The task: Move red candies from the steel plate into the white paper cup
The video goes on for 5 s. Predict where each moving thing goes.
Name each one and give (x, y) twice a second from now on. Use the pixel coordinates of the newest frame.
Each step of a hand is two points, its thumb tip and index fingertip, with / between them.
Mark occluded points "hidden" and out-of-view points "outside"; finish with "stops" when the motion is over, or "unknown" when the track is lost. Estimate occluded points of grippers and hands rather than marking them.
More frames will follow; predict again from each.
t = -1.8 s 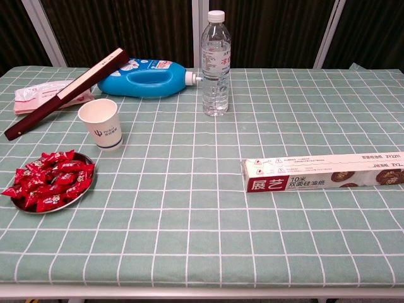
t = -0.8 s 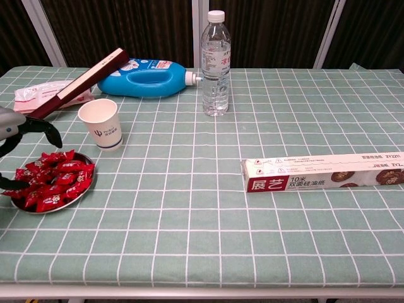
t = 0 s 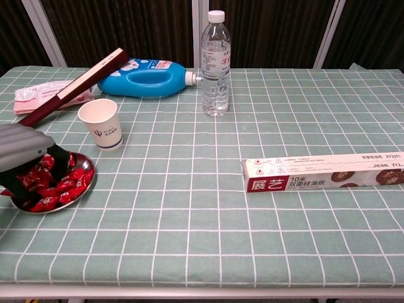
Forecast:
red wrapped candy: (44, 181) (39, 169) (47, 123) (82, 102) hidden hidden hidden hidden hidden hidden hidden
red wrapped candy: (13, 192) (13, 185) (15, 186) (15, 186) (15, 186) (15, 186) (15, 186) (16, 186) (18, 186) (25, 186) (39, 159)
red wrapped candy: (32, 181) (38, 180) (42, 180) (43, 180) (43, 180) (43, 180) (43, 180) (43, 180) (44, 179) stops
left robot hand: (40, 198)/(57, 181) (50, 174)/(55, 169) (66, 125)/(69, 121) (100, 102)/(102, 98) (98, 97)/(105, 82) (72, 109)/(88, 78) (3, 172)/(38, 126) (8, 194)/(38, 159) (15, 196)/(39, 169) (20, 193)/(37, 173) (38, 166)/(47, 154)

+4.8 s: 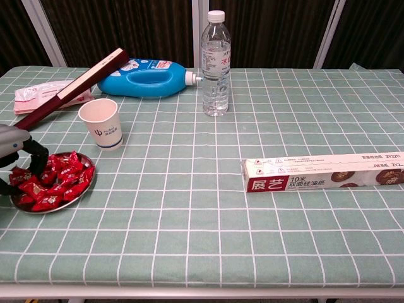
red wrapped candy: (30, 186) (51, 119) (89, 104) hidden hidden hidden hidden hidden hidden hidden hidden
red wrapped candy: (86, 175) (86, 175) (86, 175) (86, 175) (86, 175) (86, 175) (85, 177) (74, 180) (64, 175) (76, 109) (102, 100)
red wrapped candy: (74, 192) (74, 192) (74, 192) (74, 192) (74, 192) (74, 192) (75, 190) (68, 189) (58, 188) stops
red wrapped candy: (69, 180) (69, 180) (69, 180) (69, 180) (69, 180) (69, 180) (68, 180) (60, 180) (48, 179) stops
red wrapped candy: (48, 177) (45, 182) (45, 182) (45, 182) (45, 182) (45, 182) (43, 181) (34, 185) (15, 189) stops
red wrapped candy: (55, 191) (55, 191) (55, 191) (55, 191) (55, 191) (55, 191) (54, 190) (47, 191) (34, 194) stops
left robot hand: (23, 191)/(35, 176) (62, 128)/(64, 121) (99, 113)/(101, 105) (96, 110)/(109, 100) (52, 110)/(68, 90) (54, 198)/(80, 167) (66, 200)/(86, 175) (68, 194)/(82, 181) (71, 184)/(76, 179) (84, 117)/(88, 114) (108, 103)/(112, 101)

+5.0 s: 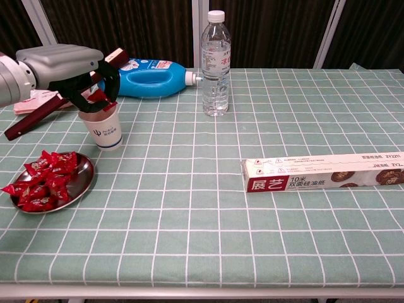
red wrapped candy: (102, 100) (97, 116) (95, 122) (95, 122) (95, 122) (95, 122) (95, 122) (95, 122) hidden hidden hidden
red wrapped candy: (59, 187) (59, 187) (61, 188) (66, 190) (67, 189) (68, 191) (71, 132) (91, 104) (91, 117) stops
left robot hand: (108, 103)/(112, 101) (64, 135)/(79, 116) (44, 179)/(64, 156) (53, 193)/(65, 177) (57, 198)/(66, 183) (60, 195)/(68, 186) (64, 135)/(70, 128) (85, 106)/(91, 97) (76, 116)/(84, 98) (38, 132)/(52, 106) (33, 188)/(52, 159)

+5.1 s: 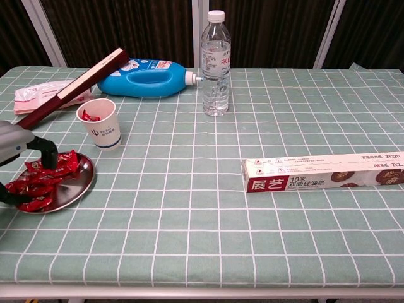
red wrapped candy: (44, 180) (44, 181) (44, 184) (45, 178) (54, 145) (89, 97) (104, 113) stops
red wrapped candy: (37, 167) (37, 167) (38, 169) (37, 173) (40, 177) (40, 177) (40, 177) (41, 177) (42, 176) (42, 176) (39, 175)
red wrapped candy: (38, 191) (39, 193) (49, 192) (56, 191) stops
left robot hand: (32, 199)/(52, 169) (37, 206)/(54, 177) (40, 199)/(54, 182) (46, 187)/(55, 176) (61, 152)/(64, 145) (92, 102)/(97, 95) (74, 118)/(89, 104) (30, 149)/(49, 126) (34, 183)/(49, 165) (41, 184)/(57, 169) (37, 183)/(48, 170)

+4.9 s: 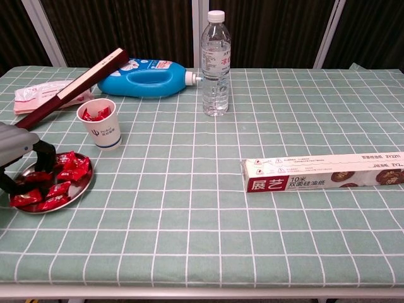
red wrapped candy: (39, 177) (39, 160) (82, 96) (102, 111) (104, 114) stops
red wrapped candy: (21, 187) (21, 187) (21, 187) (21, 187) (21, 187) (21, 187) (21, 187) (21, 187) (23, 185) (52, 129) (100, 108)
left robot hand: (35, 186)/(48, 172) (45, 165)/(49, 156) (89, 101)/(91, 93) (89, 110)/(102, 90) (34, 156)/(57, 127) (17, 190)/(42, 160) (21, 197)/(44, 172) (23, 197)/(40, 178) (32, 191)/(38, 181) (63, 133)/(64, 127) (102, 108)/(107, 104)

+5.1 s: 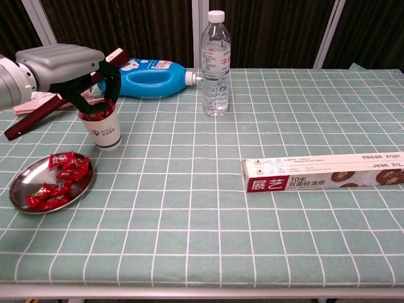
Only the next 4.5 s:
red wrapped candy: (106, 106) (103, 115) stops
red wrapped candy: (61, 189) (61, 189) (61, 189) (61, 189) (61, 189) (63, 188) (58, 155) (78, 101) (94, 102) (97, 109)
left robot hand: (107, 105)/(113, 102) (77, 111)/(97, 78) (36, 164)/(58, 135) (46, 204)/(67, 176) (50, 203)/(66, 183) (55, 197)/(69, 185) (57, 162)/(66, 155) (78, 110)/(84, 99) (88, 104)/(98, 95) (68, 90)/(83, 70)

